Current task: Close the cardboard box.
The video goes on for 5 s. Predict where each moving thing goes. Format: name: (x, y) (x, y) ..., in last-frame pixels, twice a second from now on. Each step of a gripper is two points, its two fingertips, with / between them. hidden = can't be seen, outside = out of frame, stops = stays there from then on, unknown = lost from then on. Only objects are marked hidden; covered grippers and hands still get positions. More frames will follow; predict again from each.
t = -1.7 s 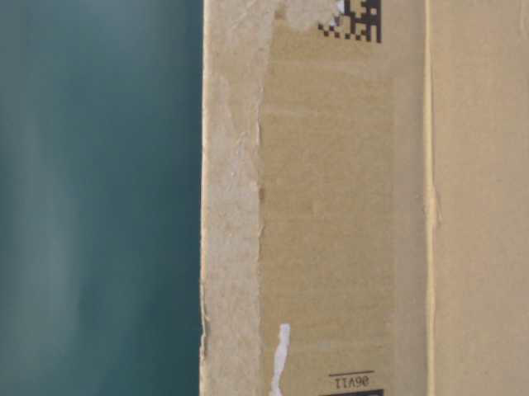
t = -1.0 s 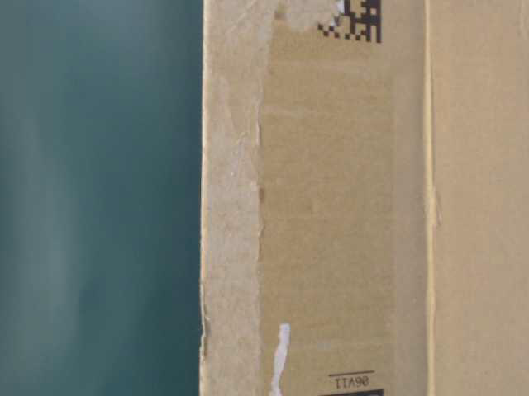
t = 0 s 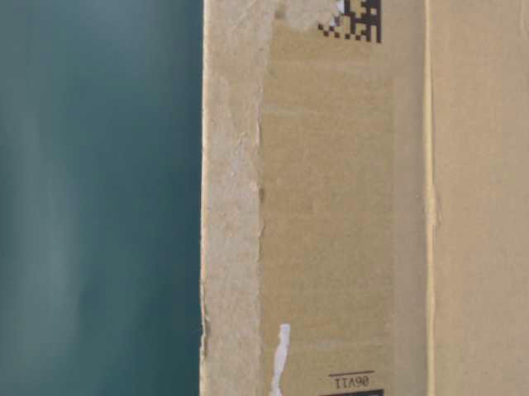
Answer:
cardboard box: (366, 198) (366, 198) (366, 198) (366, 198) (366, 198) (366, 198) (366, 198) (366, 198) (366, 198) (368, 198) (407, 201)
left gripper: outside outside outside (302, 266)/(302, 266) (318, 188)/(318, 188) (322, 179)/(324, 181) (327, 171)/(330, 174) stops
right gripper: outside outside (313, 65)/(313, 65) (331, 82)/(331, 82) (330, 83)/(330, 83) (283, 90)/(285, 88) (236, 98)/(240, 94) outside outside (258, 3)/(269, 2) (330, 46)/(341, 42)

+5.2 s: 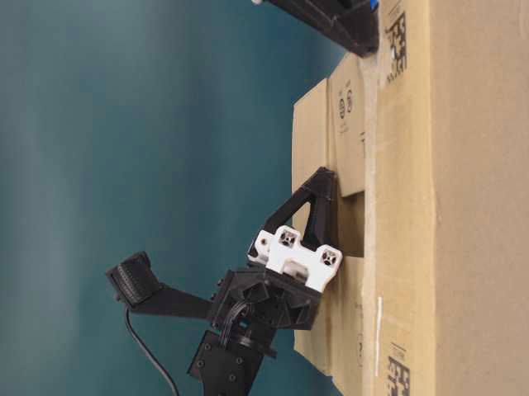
cardboard box: (415, 203) (403, 203) (403, 203) (402, 203) (398, 203) (389, 203) (395, 202) (411, 202) (427, 201) stops
left gripper: (325, 168)/(333, 172) (280, 179)/(287, 182) (209, 202)/(215, 206) (276, 224)/(276, 232) (270, 222)/(270, 230) (260, 223)/(261, 233) (275, 230)/(277, 240) (306, 239)/(310, 249) (337, 249)/(342, 258) (344, 279)/(351, 287) (344, 314)/(354, 321)
right gripper: (364, 56)/(374, 51) (364, 65)/(374, 59) (362, 67)/(373, 61) (362, 68)/(373, 62) (362, 68)/(373, 62) (360, 69)/(372, 64) (357, 72)/(369, 66) (353, 75)/(365, 69) (349, 78)/(360, 71) stops

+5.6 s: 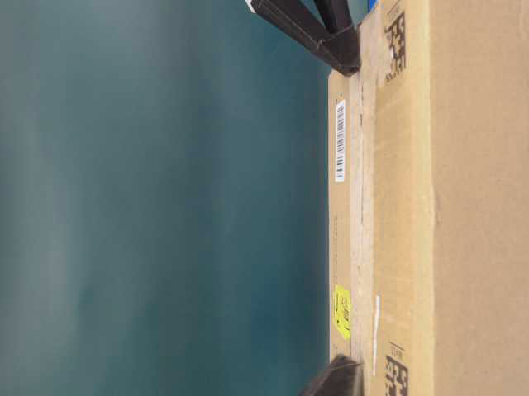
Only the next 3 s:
left gripper: (345, 356)/(357, 363) (355, 345)/(367, 352) (355, 343)/(367, 351) (353, 340)/(366, 347) stops

